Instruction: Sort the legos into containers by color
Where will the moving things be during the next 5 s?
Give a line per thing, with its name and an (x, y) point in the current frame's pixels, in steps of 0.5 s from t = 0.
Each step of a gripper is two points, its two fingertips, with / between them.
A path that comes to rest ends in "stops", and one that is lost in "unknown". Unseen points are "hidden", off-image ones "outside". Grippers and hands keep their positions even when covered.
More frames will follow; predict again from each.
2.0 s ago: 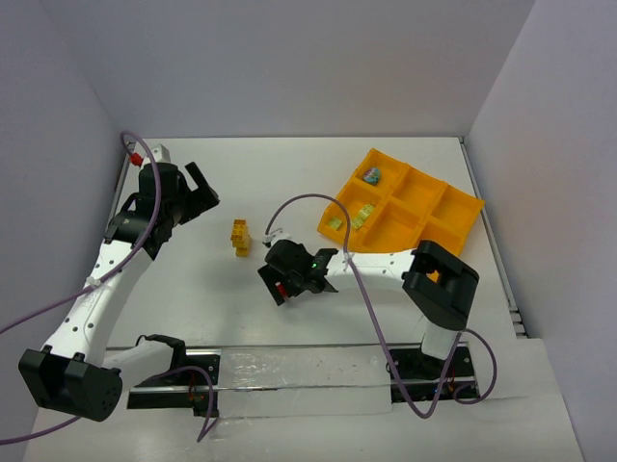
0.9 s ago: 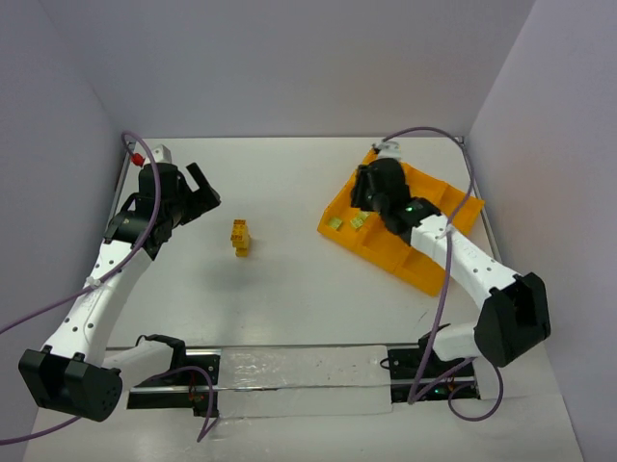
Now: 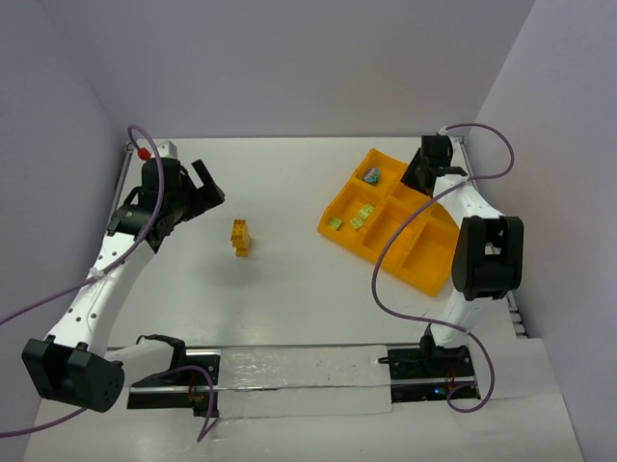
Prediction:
long yellow lego brick: (242, 247) (242, 247) (242, 247) (242, 247) (248, 235) (267, 201) (292, 204) (297, 208) (296, 210) (296, 211) (304, 211)
light green lego brick: hidden hidden hidden hidden hidden (266, 195) (286, 203) (290, 207) (290, 209) (287, 210) (284, 211)
yellow oval lego brick: (240, 238) (240, 238) (240, 238) (240, 238) (243, 228) (254, 197) (273, 200) (277, 203) (276, 205) (274, 206) (271, 207)
yellow curved lego brick: (238, 230) (238, 230) (238, 230) (238, 230) (238, 221) (241, 195) (258, 197) (261, 199) (260, 201) (258, 202) (254, 203)
robot's left gripper: (192, 208)/(222, 193) (195, 209)/(226, 196) (219, 226)/(249, 217) (228, 235)/(249, 231) (232, 234)/(243, 232) (239, 195)/(248, 193) (262, 198)/(265, 198) (264, 199)/(266, 200) (263, 200)/(265, 202) (262, 201)/(264, 203) (256, 202)/(259, 203)
robot's right gripper: (407, 180)/(418, 186) (405, 174)/(426, 185) (349, 182)/(375, 186) (351, 193)/(378, 197) (351, 193)/(378, 197) (331, 207)/(353, 204) (314, 223)/(322, 210) (300, 224)/(302, 213) (294, 211)/(295, 207) (294, 211)/(294, 207) (301, 215)/(303, 211)

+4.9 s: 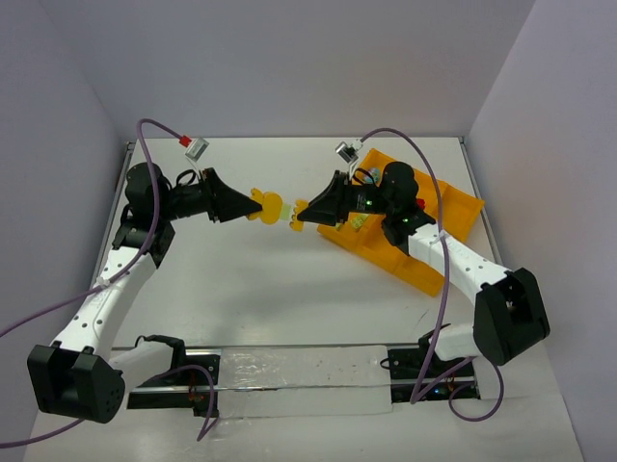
long yellow lego brick: (299, 215) (318, 203) (342, 199) hidden (396, 219) (392, 228) (387, 232) stops
light green lego brick: (285, 212) (281, 209) (279, 204) (279, 191) (278, 186) (286, 190) (300, 198) (307, 204) (307, 207) (307, 210) (313, 214)
yellow oval lego brick: (272, 208) (267, 205) (266, 201) (265, 188) (266, 182) (274, 187) (286, 194) (294, 199) (295, 202) (294, 205) (286, 196)
yellow curved lego brick: (255, 204) (251, 202) (249, 197) (249, 184) (250, 178) (258, 181) (271, 188) (279, 192) (279, 194) (279, 196) (271, 188)
robot's left gripper: (259, 203)/(261, 205) (254, 201)/(256, 202) (253, 200)/(255, 201) (252, 189)/(255, 189) (252, 176)/(256, 175) (257, 179)/(262, 177) (277, 190)/(278, 189) (284, 193)/(284, 193) (284, 193)/(284, 194) (284, 196)/(284, 197) (275, 186)/(275, 187)
robot's right gripper: (298, 215)/(300, 211) (310, 210)/(314, 208) (361, 194)/(372, 197) (391, 193)/(402, 197) (395, 210)/(406, 214) (386, 216)/(410, 222) (320, 200)/(338, 195) (299, 212)/(308, 204) (299, 210)/(303, 206) (302, 215)/(305, 211) (306, 225)/(310, 221)

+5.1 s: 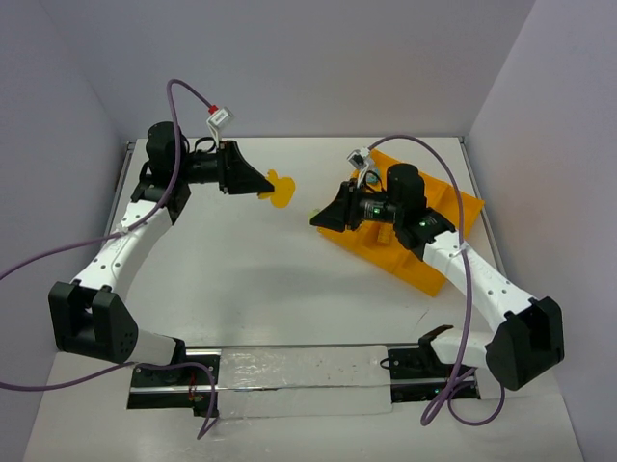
light green lego brick: (315, 216) hidden (353, 209) (353, 209) (353, 209) (353, 209) (353, 209) hidden hidden (353, 209) (353, 209)
yellow oval lego brick: (283, 193) (279, 187) (278, 191) (278, 194) (277, 194) (277, 196) (281, 202) (307, 221) (349, 215) (397, 220) (398, 228)
yellow curved lego brick: (268, 185) (263, 180) (262, 185) (262, 187) (261, 188) (262, 191) (262, 191) (261, 188) (262, 186) (269, 187) (280, 191)
robot's left gripper: (273, 185)/(273, 186) (268, 181)/(269, 181) (266, 186)/(268, 186) (266, 188)/(268, 188) (266, 189)/(267, 189) (266, 191)/(268, 191) (267, 193)/(268, 193) (265, 188)/(267, 189) (265, 186)/(267, 187) (270, 188)/(273, 188) (282, 193)/(286, 193)
robot's right gripper: (312, 219)/(317, 216) (356, 195)/(367, 197) (348, 196)/(367, 198) (336, 189)/(356, 190) (289, 201)/(300, 194) (272, 197)/(278, 192) (273, 200)/(276, 197) (307, 222)/(311, 220) (360, 202)/(369, 204) (397, 211)/(408, 216) (389, 214)/(412, 221)

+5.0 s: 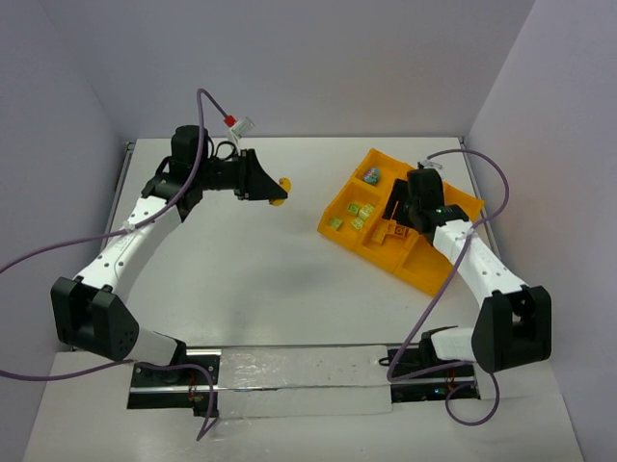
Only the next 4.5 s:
yellow curved lego brick: (281, 192) (286, 194) (289, 198) (287, 198) (286, 199) (309, 200) (396, 229) (398, 239) (394, 248) (394, 248)
robot's left gripper: (283, 193)/(287, 194) (291, 196)/(293, 197) (294, 199)/(295, 200) (292, 200)/(294, 201) (291, 199)/(294, 204) (269, 191)/(277, 196) (242, 184)/(254, 179) (243, 184)/(254, 178) (227, 163)/(245, 160) (208, 163)/(232, 161)
robot's right gripper: (387, 212)/(409, 219) (317, 196)/(331, 190) (296, 186)/(303, 180) (288, 193)/(290, 190) (287, 192)/(290, 189) (314, 182)/(322, 181) (396, 222)/(408, 225) (391, 223)/(411, 229) (396, 191)/(427, 201) (418, 199)/(450, 212)

